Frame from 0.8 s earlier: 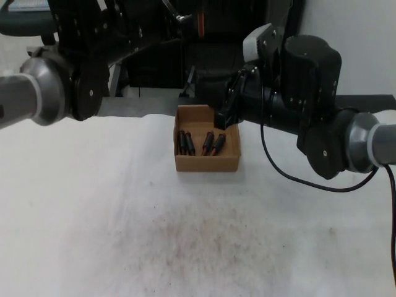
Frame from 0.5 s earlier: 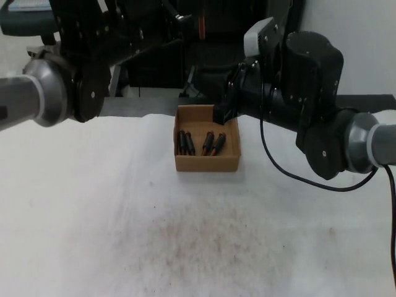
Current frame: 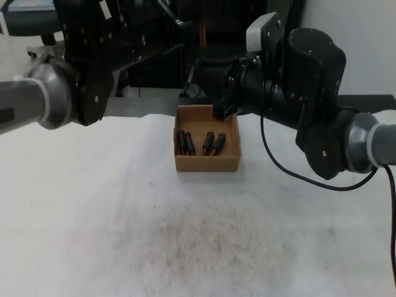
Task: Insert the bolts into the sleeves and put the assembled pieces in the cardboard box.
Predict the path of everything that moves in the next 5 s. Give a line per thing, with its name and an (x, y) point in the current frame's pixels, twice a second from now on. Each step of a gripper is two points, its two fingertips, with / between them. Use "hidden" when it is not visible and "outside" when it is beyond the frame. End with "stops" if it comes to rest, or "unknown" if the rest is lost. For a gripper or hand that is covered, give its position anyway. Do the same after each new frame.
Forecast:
rusty bolt: (202, 21) (203, 22) (203, 23) (202, 24) (202, 26) (202, 36) (204, 48) (211, 65) (218, 81) (210, 109) (204, 119)
black sleeve: (202, 71) (204, 63) (204, 65) (203, 66) (203, 67) (203, 65) (204, 62) (211, 69) (217, 75) (209, 103) (203, 112)
left gripper: (206, 15)/(199, 7) (206, 15)/(199, 7) (206, 15)/(199, 7) (206, 15)/(199, 7) (206, 17)/(199, 10) (207, 30)/(199, 22) (204, 38)/(197, 30) (190, 36)/(180, 24) (175, 33)/(164, 19) (166, 65)/(157, 56) (162, 74)/(154, 66)
right gripper: (194, 74)/(199, 63) (197, 66)/(202, 54) (197, 68)/(201, 56) (196, 70)/(201, 58) (196, 71)/(201, 59) (197, 69)/(201, 58) (197, 66)/(202, 56) (203, 71)/(208, 61) (209, 75)/(214, 66) (205, 107)/(211, 101) (199, 116)/(207, 111)

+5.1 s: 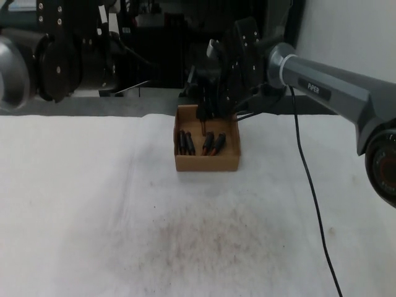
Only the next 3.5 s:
rusty bolt: (203, 120) (197, 142) stops
black sleeve: (202, 113) (197, 136) stops
left gripper: (161, 74)/(153, 66) (155, 78)/(148, 70) (124, 105)/(119, 97) (68, 185)/(63, 175) (58, 214)/(53, 204) (60, 218)/(55, 209) (68, 244)/(64, 235) (69, 260)/(66, 251)
right gripper: (198, 116)/(206, 111) (201, 104)/(215, 101) (240, 70)/(249, 66) (307, 138)/(310, 128) (332, 201)/(337, 190) (329, 215)/(334, 204) (327, 235)/(332, 223) (327, 236)/(333, 225)

